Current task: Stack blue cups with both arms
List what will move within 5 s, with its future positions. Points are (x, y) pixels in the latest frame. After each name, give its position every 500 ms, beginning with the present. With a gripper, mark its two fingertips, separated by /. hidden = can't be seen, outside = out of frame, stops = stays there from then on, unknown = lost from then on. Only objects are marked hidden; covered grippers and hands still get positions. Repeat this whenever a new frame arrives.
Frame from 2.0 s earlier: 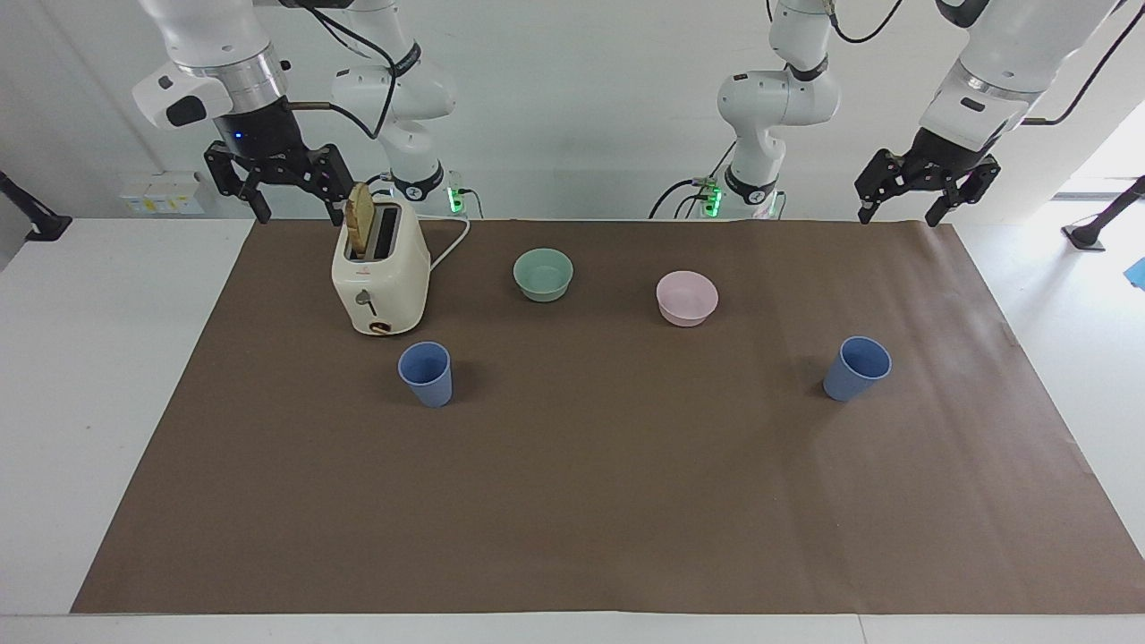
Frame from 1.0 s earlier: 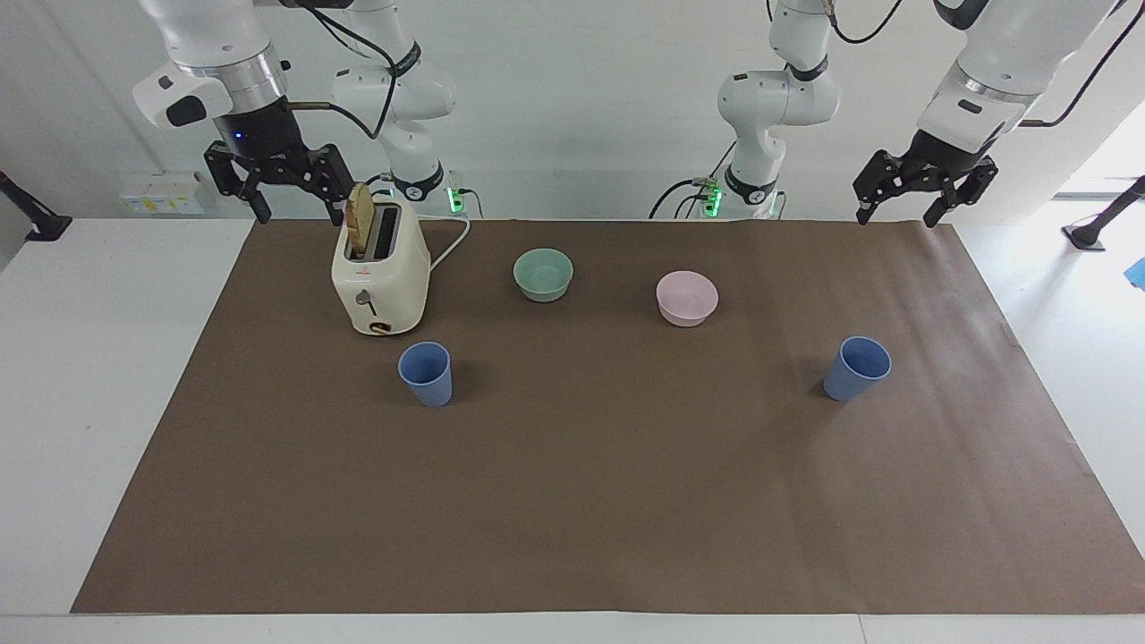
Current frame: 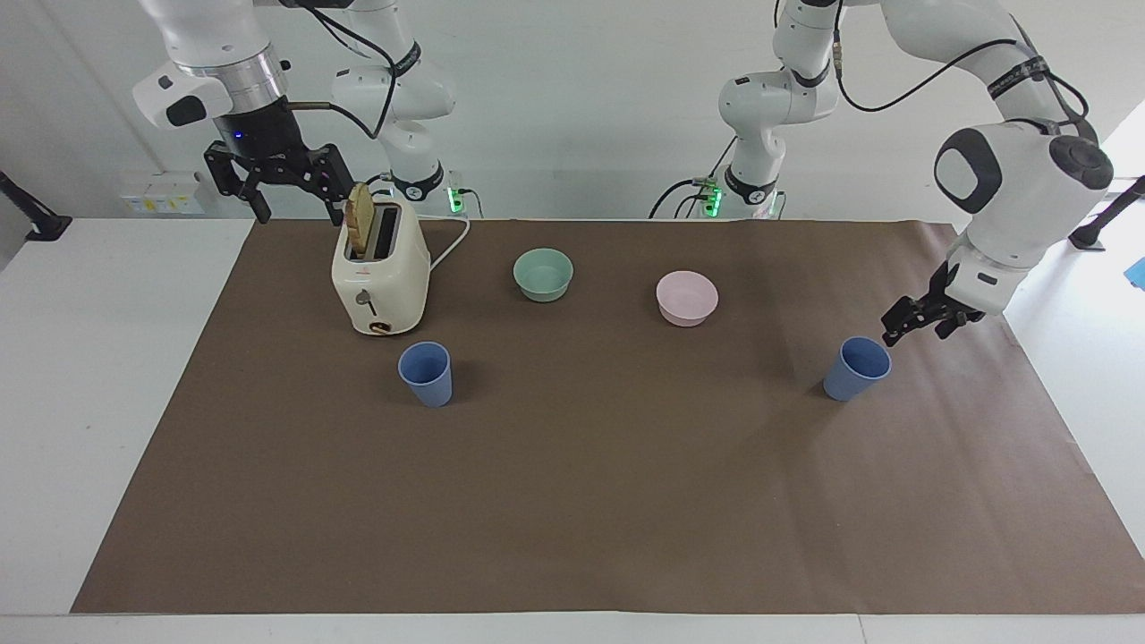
blue cup: (857, 368) (857, 368) (860, 368) (869, 368) (845, 367) (667, 366) (617, 378) (605, 380) stops
robot's left gripper: (893, 343)/(942, 335) (866, 357)/(911, 349) (866, 362)/(889, 357) (892, 361)/(894, 361) (822, 353)/(824, 353) (680, 357)/(682, 356) (636, 369)/(638, 369) (623, 372)/(625, 372) (621, 380)/(646, 375) (683, 371)/(733, 360) (777, 344)/(831, 337)
robot's right gripper: (268, 219)/(336, 222) (268, 219)/(336, 222) (268, 219)/(336, 222) (268, 219)/(336, 222) (268, 219)/(336, 222) (268, 219)/(336, 222) (268, 219)/(336, 222) (268, 219)/(336, 222) (269, 219)/(337, 222) (287, 242)/(351, 245) (330, 297)/(389, 298)

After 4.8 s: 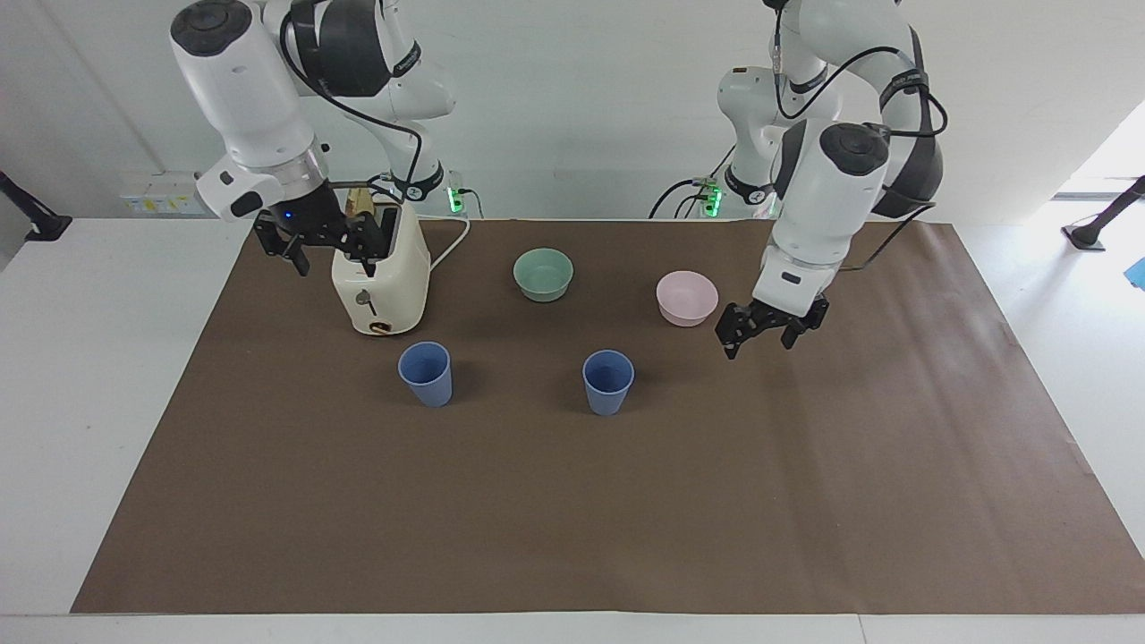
blue cup: (426, 374) (426, 374) (426, 374) (426, 374) (426, 374) (428, 374) (431, 368) (462, 349) (534, 339) (578, 334) (605, 327)
robot's left gripper: (732, 357)/(784, 347) (809, 335)/(864, 330) (852, 307)/(910, 309) (866, 243)/(930, 246) (867, 232)/(932, 236) (865, 230)/(929, 235) (869, 223)/(934, 228) stops
robot's right gripper: (306, 269)/(368, 271) (349, 324)/(405, 324) (359, 359)/(414, 359) (376, 375)/(429, 374) (378, 374)/(430, 373) (398, 377)/(415, 376) (405, 373)/(408, 373) (424, 349)/(427, 349) (497, 336)/(500, 336) (553, 334)/(556, 333) (581, 323)/(584, 323)

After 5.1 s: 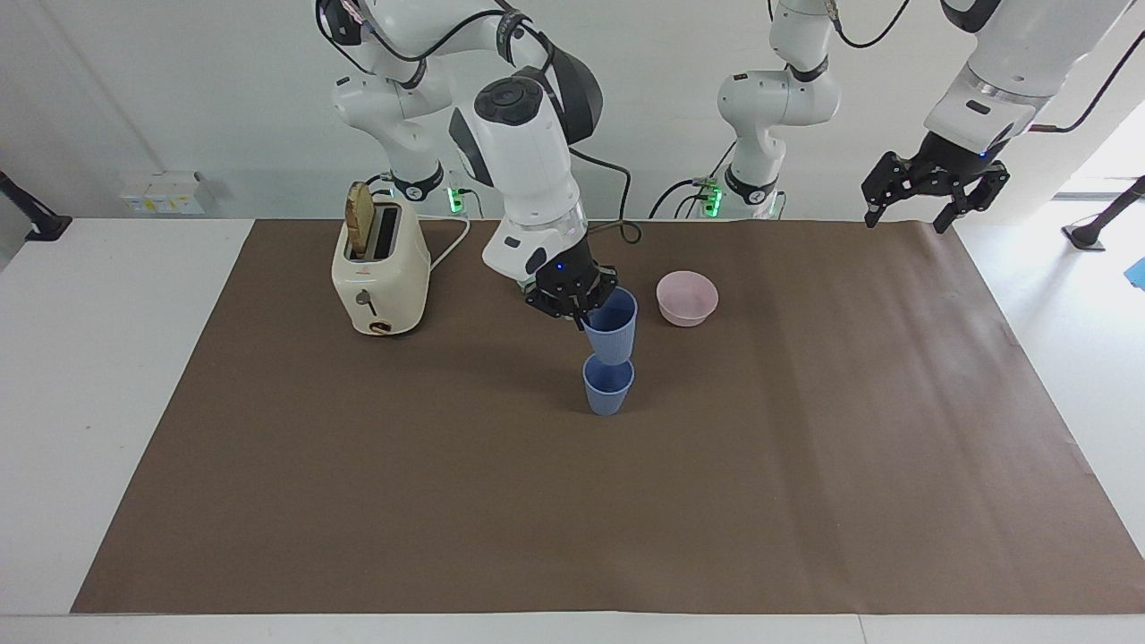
blue cup: (610, 326) (605, 333) (603, 337) (603, 341) (603, 346) (604, 360) (607, 374) stops
robot's right gripper: (581, 326)/(584, 326) (574, 337)/(577, 336) (574, 338)/(576, 338) (573, 343)/(576, 342) (575, 350)/(578, 350) (576, 367)/(579, 366) (575, 369)/(590, 366) (551, 370)/(604, 362) (502, 367)/(559, 362) (440, 348)/(501, 347) (339, 313)/(405, 309)

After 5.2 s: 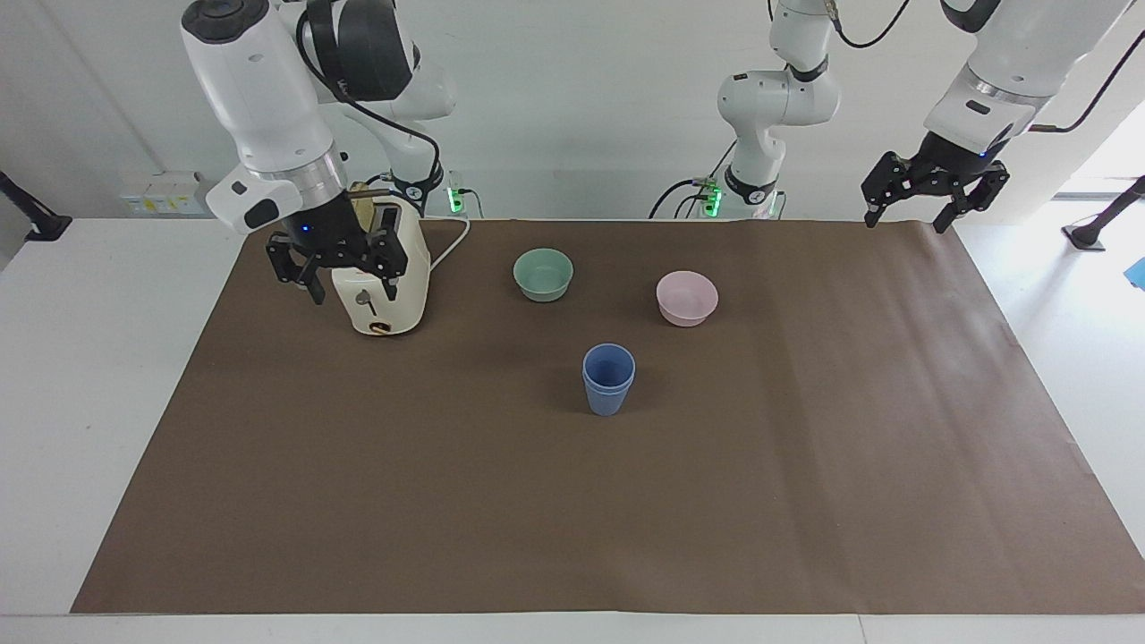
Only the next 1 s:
robot's right gripper: (311, 288)/(379, 286) (267, 257)/(338, 260) (273, 253)/(342, 256)

